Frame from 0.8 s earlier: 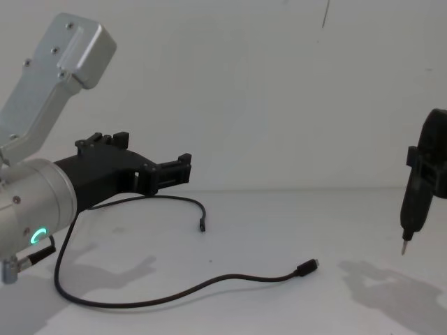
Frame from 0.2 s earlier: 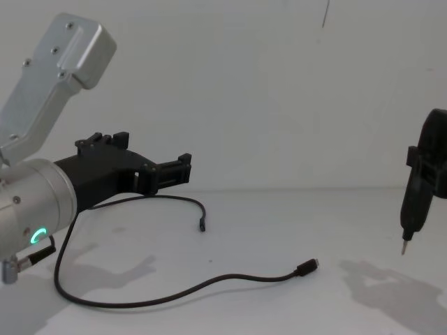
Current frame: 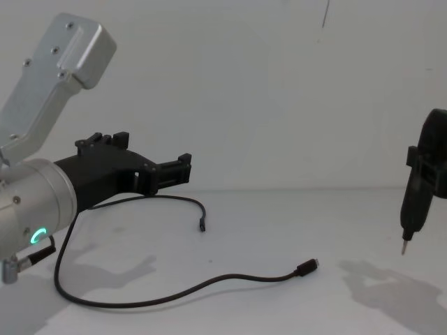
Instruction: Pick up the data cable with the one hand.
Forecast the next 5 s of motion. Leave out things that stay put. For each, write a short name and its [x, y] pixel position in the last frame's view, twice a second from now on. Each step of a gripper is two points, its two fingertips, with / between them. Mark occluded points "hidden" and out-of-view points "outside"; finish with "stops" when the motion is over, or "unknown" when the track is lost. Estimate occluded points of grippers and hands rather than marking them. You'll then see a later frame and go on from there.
left gripper: [186, 161]/[122, 139] [186, 161]/[122, 139] [193, 167]/[131, 143] [212, 190]/[158, 160] [217, 222]/[171, 187] [222, 250]/[183, 210] [229, 260]/[193, 220] [236, 274]/[202, 233] [234, 280]/[205, 244] [232, 282]/[209, 254] [223, 274]/[214, 262]

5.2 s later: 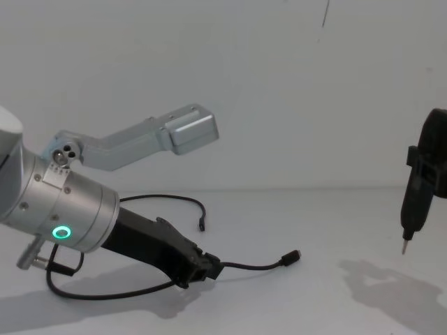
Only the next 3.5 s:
black data cable: [147, 256] [151, 246] [162, 226] [173, 206] [176, 200] stops
black test pen: [424, 174] [422, 145] [404, 113] [386, 81] [378, 71] [374, 67] stops
left gripper: [219, 270]/[216, 266] [221, 252]/[218, 246] [226, 221]/[224, 215] [231, 190]/[229, 184] [234, 181]/[232, 175] [235, 178]/[233, 172] stops
right gripper: [422, 166]/[411, 156] [420, 138]/[409, 128] [402, 104]/[391, 95] [384, 69]/[373, 62] [377, 58]/[366, 51] [374, 53]/[362, 46] stops

